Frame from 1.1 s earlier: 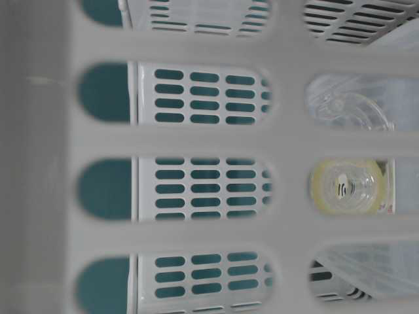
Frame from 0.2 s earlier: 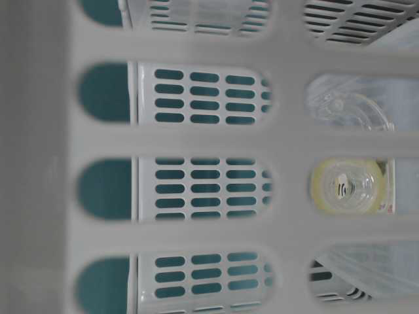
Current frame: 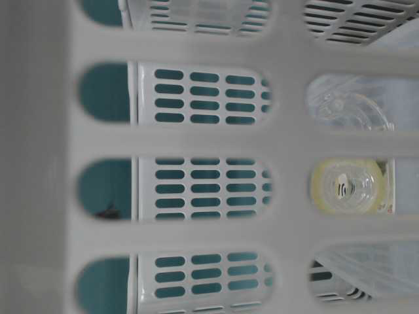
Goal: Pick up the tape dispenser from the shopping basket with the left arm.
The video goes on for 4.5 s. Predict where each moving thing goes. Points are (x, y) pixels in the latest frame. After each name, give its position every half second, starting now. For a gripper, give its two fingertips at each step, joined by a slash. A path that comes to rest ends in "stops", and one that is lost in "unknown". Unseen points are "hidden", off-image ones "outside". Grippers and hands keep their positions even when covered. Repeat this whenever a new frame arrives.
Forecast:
black robot gripper: (120, 213)/(113, 206) (255, 207)/(249, 192) (373, 183)/(363, 168) outside outside outside outside outside outside outside

